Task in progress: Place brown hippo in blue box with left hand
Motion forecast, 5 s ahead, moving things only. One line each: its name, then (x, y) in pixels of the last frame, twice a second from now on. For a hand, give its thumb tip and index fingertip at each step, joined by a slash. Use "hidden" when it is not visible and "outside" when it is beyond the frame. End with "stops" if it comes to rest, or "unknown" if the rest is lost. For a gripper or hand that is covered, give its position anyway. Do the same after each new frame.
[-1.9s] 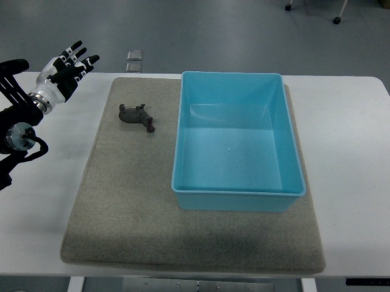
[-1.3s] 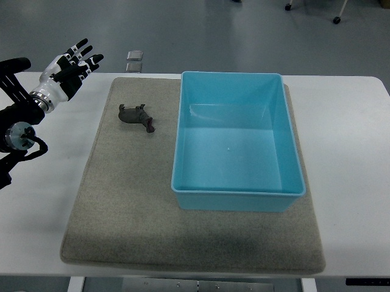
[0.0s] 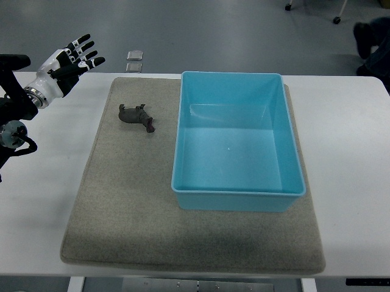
left robot hand: (104, 60)/(90, 35) (116, 73)/(109, 40) (128, 87)/(129, 45) (129, 105)/(140, 60) (122, 124)/(140, 84) (125, 123)/(141, 93) (134, 123)/(148, 100) (133, 125)/(147, 104) (133, 127)/(146, 108) (133, 127)/(146, 110) (133, 128)/(145, 112)

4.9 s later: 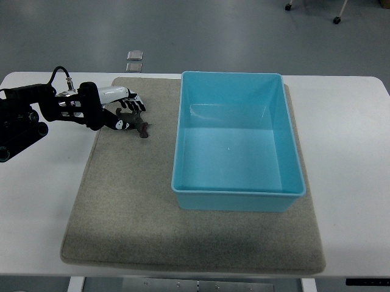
brown toy hippo: (132, 122) (130, 122) (131, 99) (132, 76) (139, 63) (176, 95) (212, 126) (218, 141) (224, 144) (231, 143) (239, 142)
left robot hand: (133, 127)/(145, 111) (133, 132)/(145, 115) (134, 109)/(146, 95) (136, 86)/(148, 74) (144, 74)/(156, 64) (179, 106)/(192, 97) (213, 138)/(228, 130) (219, 153)/(234, 145) (216, 159)/(241, 144) (214, 155)/(248, 128) (213, 148)/(254, 109)

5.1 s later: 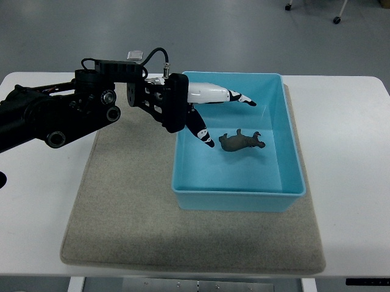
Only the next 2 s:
left robot hand: (213, 146)/(255, 105) (173, 54)/(169, 31) (128, 18)/(102, 0) (103, 13)/(77, 0) (94, 5)/(69, 0)

